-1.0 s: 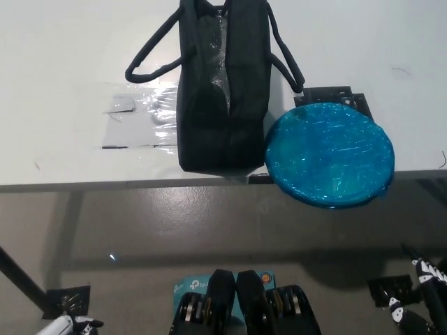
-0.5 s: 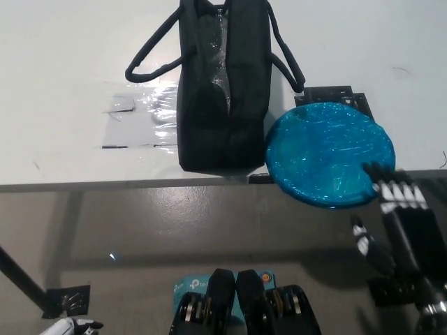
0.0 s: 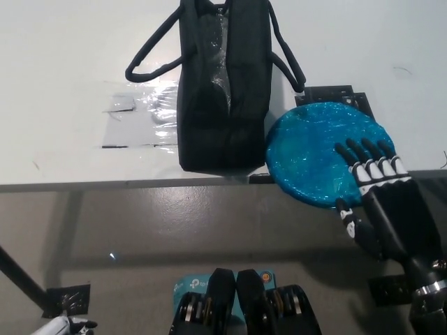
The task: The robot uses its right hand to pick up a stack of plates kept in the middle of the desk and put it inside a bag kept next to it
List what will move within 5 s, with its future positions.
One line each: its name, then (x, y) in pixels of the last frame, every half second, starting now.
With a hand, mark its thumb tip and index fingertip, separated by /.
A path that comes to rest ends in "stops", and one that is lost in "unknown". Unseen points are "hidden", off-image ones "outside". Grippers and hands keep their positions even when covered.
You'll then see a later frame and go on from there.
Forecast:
blue plastic-wrapped stack of plates: (330, 155) (330, 155) (330, 155) (331, 155) (332, 151) (331, 150) (327, 149) (336, 139) (369, 115) (407, 71) (367, 1)
right robot hand: (339, 199)/(337, 145) (334, 206)/(330, 154) (333, 214)/(329, 166) (335, 225)/(330, 181) (346, 207)/(335, 169) (328, 198)/(307, 161) (312, 191)/(300, 158) (323, 175)/(323, 143) (360, 138)/(380, 112) (403, 77)/(438, 64) (391, 0)/(420, 0)
left robot hand: (97, 325)/(94, 334) (94, 323)/(91, 334) (94, 317)/(90, 333) (96, 312)/(92, 332) (96, 309)/(93, 329) (98, 306)/(95, 325) (101, 308)/(96, 327) (103, 309)/(99, 328) (106, 312)/(101, 331) (107, 315)/(103, 333) (106, 316)/(102, 334)

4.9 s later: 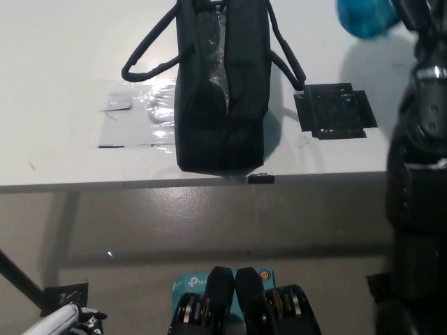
blue plastic-wrapped stack of plates: (367, 1) hidden (260, 18) (252, 55) (242, 60) (230, 55) (235, 58) (234, 60) (229, 61) (230, 61) (225, 61)
right robot hand: (391, 0)/(420, 0) outside (273, 9)/(307, 7) (254, 53)/(289, 42) (239, 57)/(273, 44) (220, 53)/(250, 24) (226, 54)/(259, 33) (224, 59)/(256, 32) (223, 37)/(267, 10) (272, 22)/(323, 0) (367, 193)/(399, 137)
left robot hand: (107, 316)/(103, 334) (105, 314)/(101, 333) (107, 311)/(103, 331) (113, 314)/(109, 333) (116, 319)/(112, 334) (118, 322)/(113, 334) (120, 325)/(115, 334) (124, 325)/(118, 334) (125, 330)/(119, 334) (122, 334)/(116, 334) (117, 334)/(112, 334)

